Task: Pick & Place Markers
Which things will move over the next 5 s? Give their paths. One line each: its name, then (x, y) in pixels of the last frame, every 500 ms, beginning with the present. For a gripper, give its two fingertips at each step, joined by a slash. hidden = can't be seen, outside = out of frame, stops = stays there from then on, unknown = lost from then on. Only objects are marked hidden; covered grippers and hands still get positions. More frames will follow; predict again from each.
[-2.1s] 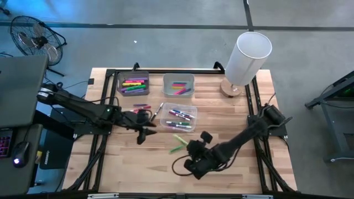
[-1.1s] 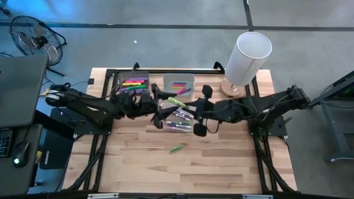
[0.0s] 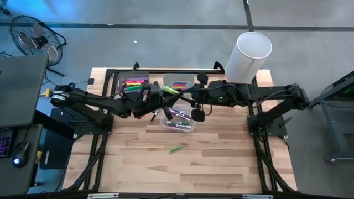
light green highlighter: (171, 91) hidden hidden hidden (136, 82) stops
robot's left gripper: (181, 90)/(182, 92) (153, 65)/(155, 66) (134, 75)/(135, 77) (134, 78)/(135, 82) (135, 77)/(138, 81) (138, 98)/(140, 102) (139, 113)/(140, 117) (142, 113)/(142, 118) (142, 113)/(141, 117) (140, 116)/(140, 117) (152, 109)/(152, 110)
robot's right gripper: (181, 98)/(182, 92) (186, 92)/(188, 85) (189, 78)/(194, 72) (192, 79)/(197, 75) (199, 95)/(203, 90) (206, 112)/(208, 108) (211, 118)/(211, 114) (210, 116)/(211, 113) (210, 110)/(211, 107) (211, 105)/(213, 102) (212, 104)/(214, 101)

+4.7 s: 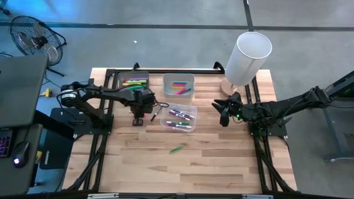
orange marker: (140, 114) hidden hidden hidden (178, 89) stops
robot's left gripper: (141, 115)/(141, 116) (167, 89)/(167, 90) (183, 80)/(183, 83) (178, 81)/(178, 84) (162, 81)/(163, 84) (152, 98)/(155, 101) (150, 109)/(153, 111) (151, 117)/(153, 119) (152, 124)/(154, 126) (151, 130)/(153, 133) (151, 126)/(153, 128)
robot's right gripper: (212, 104)/(214, 101) (212, 103)/(214, 101) (212, 102)/(214, 100) (212, 103)/(214, 100) (210, 107)/(212, 104) (210, 108)/(212, 104) (210, 111)/(211, 107) stops

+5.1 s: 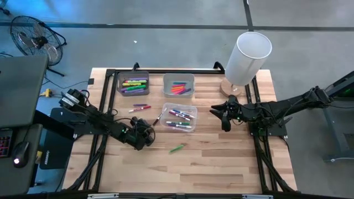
white marker with black cap: (159, 117) (159, 117) (159, 117) (159, 117) (159, 117) (159, 115) (167, 117) (177, 119) (185, 122) stops
clear plastic container: (179, 117) (179, 117) (179, 117) (179, 117) (179, 117) (187, 124) stops
robot's left gripper: (151, 126)/(153, 129) (151, 127)/(153, 130) (150, 127)/(153, 130) (149, 121)/(155, 127) (151, 117)/(156, 123) (153, 120)/(153, 121) (152, 120)/(152, 121) (172, 118)/(172, 119) (182, 117)/(182, 121) (166, 105)/(168, 111) (139, 108)/(140, 113)

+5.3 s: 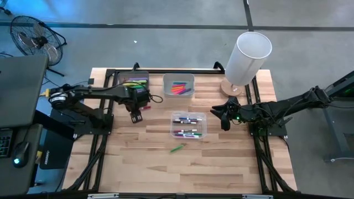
white marker with pink cap: (140, 109) (140, 109) (140, 109) (147, 115) (166, 112) (183, 111) (188, 121) (190, 129) (190, 125) stops
robot's left gripper: (135, 110)/(137, 114) (135, 107)/(136, 112) (134, 111)/(135, 115) (135, 117)/(135, 118) (158, 120)/(158, 120) (178, 108)/(178, 108) (183, 125)/(184, 127) (180, 122)/(181, 125) (158, 136)/(159, 139) (165, 153)/(167, 157) (173, 146)/(177, 155)
robot's right gripper: (210, 111)/(212, 108) (211, 108)/(212, 106) (211, 108)/(212, 106) (211, 108)/(212, 106) (214, 124)/(215, 121) (215, 129)/(215, 125) (216, 134)/(216, 130) (216, 135)/(216, 131) (215, 131)/(216, 128) (215, 131)/(216, 128) (217, 136)/(217, 133)

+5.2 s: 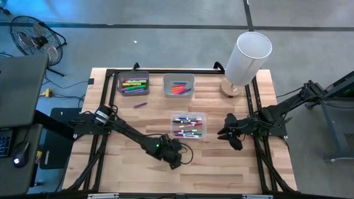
robot's left gripper: (174, 145)/(178, 154) (169, 152)/(170, 152) (160, 155)/(160, 156) (159, 156)/(160, 157) (160, 156)/(160, 157) (160, 156)/(161, 157) (161, 157)/(161, 157) (161, 157)/(161, 158) (162, 155)/(162, 155) (173, 132)/(173, 133) (178, 87)/(178, 87)
robot's right gripper: (218, 138)/(217, 135) (218, 139)/(217, 135) (215, 133)/(215, 130) (212, 126)/(212, 126) (223, 117)/(223, 117) (224, 115)/(224, 115) (223, 116)/(223, 116) (222, 117)/(222, 117) (223, 109)/(223, 109) stops

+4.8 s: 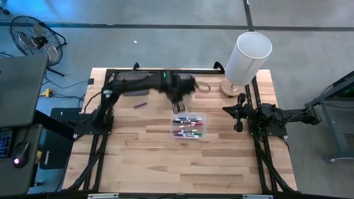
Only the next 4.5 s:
purple marker: (141, 105) (141, 105) (141, 105) (141, 105) (141, 105) hidden hidden (141, 105) (141, 107) (143, 112)
robot's left gripper: (178, 103)/(178, 103) (178, 77)/(178, 78) (177, 77)/(178, 80) (175, 78)/(176, 82) (165, 88)/(167, 92) (160, 112)/(162, 116) (140, 109)/(142, 113) (137, 105)/(139, 108) (138, 108)/(139, 111) (139, 112)/(139, 113)

